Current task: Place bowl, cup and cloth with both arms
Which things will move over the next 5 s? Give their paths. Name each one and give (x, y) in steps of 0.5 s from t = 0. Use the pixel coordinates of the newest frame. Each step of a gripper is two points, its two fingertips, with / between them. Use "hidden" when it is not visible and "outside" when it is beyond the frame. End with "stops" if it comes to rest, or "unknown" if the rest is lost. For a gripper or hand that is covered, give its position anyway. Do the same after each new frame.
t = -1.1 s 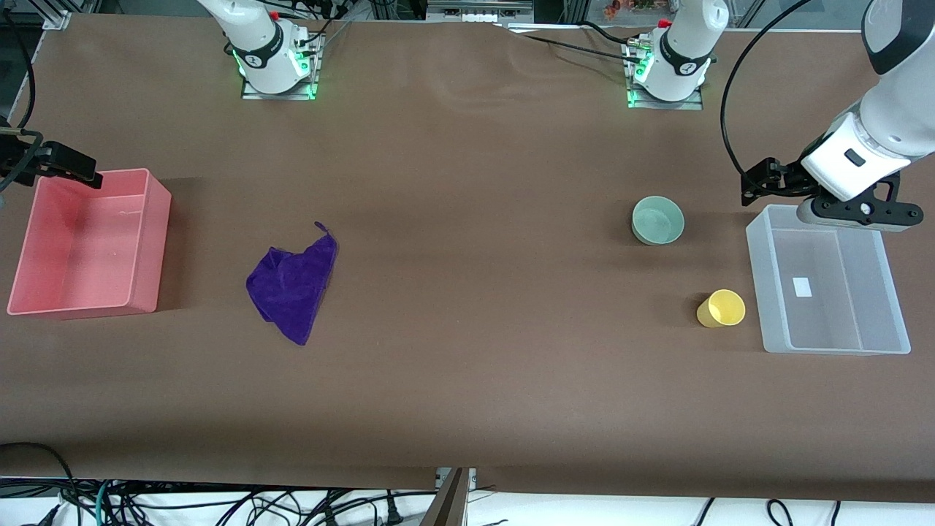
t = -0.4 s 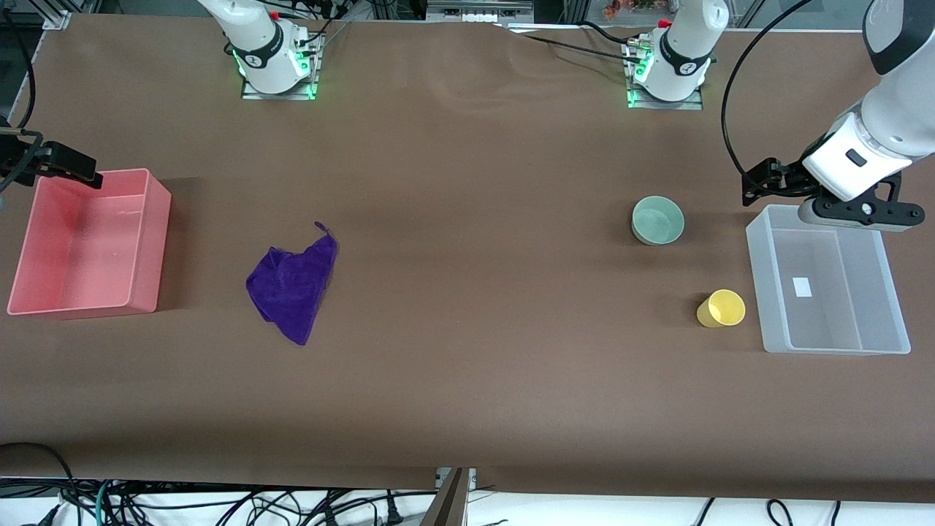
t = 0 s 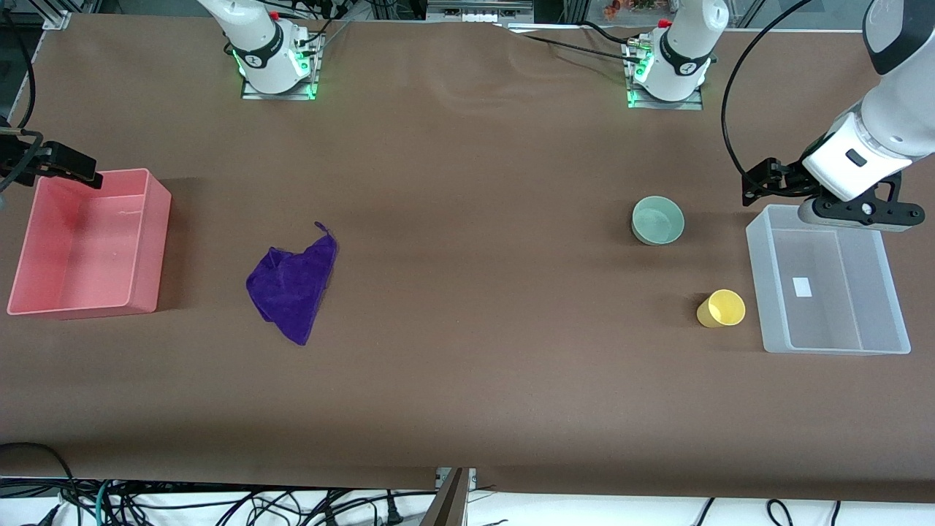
purple cloth: (294, 285) (294, 285) (294, 285) (294, 285) (294, 285) (294, 285) (279, 279) (231, 261) (163, 237) (76, 209) (91, 220)
green bowl: (657, 221) (657, 221) (657, 221) (657, 221) (656, 221) (655, 221) (674, 222) (737, 228) (794, 242) (822, 272) (809, 282)
robot's left gripper: (746, 200)/(802, 206) (746, 200)/(803, 206) (746, 195)/(801, 200) (723, 187)/(772, 191) (681, 218)/(719, 220) (662, 224)/(690, 227) (671, 229)/(673, 229) (716, 225)/(718, 225) (832, 248)/(834, 248) (835, 283)/(841, 285) (840, 281)/(874, 296)
robot's right gripper: (35, 180)/(97, 183) (44, 181)/(105, 183) (97, 192)/(151, 192) (188, 229)/(234, 229) (239, 254)/(279, 256) (273, 270)/(309, 272) (291, 275)/(305, 276) (267, 272)/(271, 272) (128, 217)/(132, 216) (40, 200)/(45, 199) (70, 211)/(73, 210)

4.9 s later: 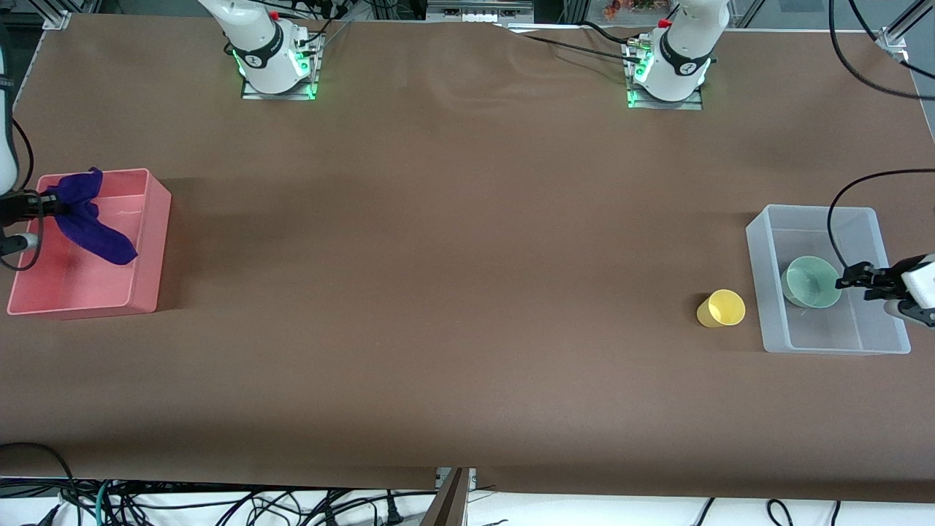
purple cloth: (89, 219) (98, 223) (106, 226) (115, 229) stops
yellow cup: (722, 308) (721, 308) (720, 308) (719, 308) (738, 302) (779, 288) (835, 272) (830, 283) stops
robot's left gripper: (839, 284)/(865, 294) (786, 283)/(825, 312) (733, 298)/(760, 332) (725, 311)/(742, 333) (738, 326)/(739, 327) (801, 295)/(802, 296) (865, 289)/(865, 290) (849, 291)/(856, 300) (843, 270)/(872, 305) (816, 230)/(867, 255) (784, 205)/(842, 213)
robot's right gripper: (64, 210)/(68, 209) (85, 212)/(88, 211) (93, 221)/(104, 217) (25, 231)/(66, 217) (41, 236)/(91, 227) (63, 225)/(120, 217) (25, 214)/(91, 207) (50, 196)/(111, 198) (32, 189)/(93, 191) (34, 177)/(94, 180) (40, 177)/(99, 179)

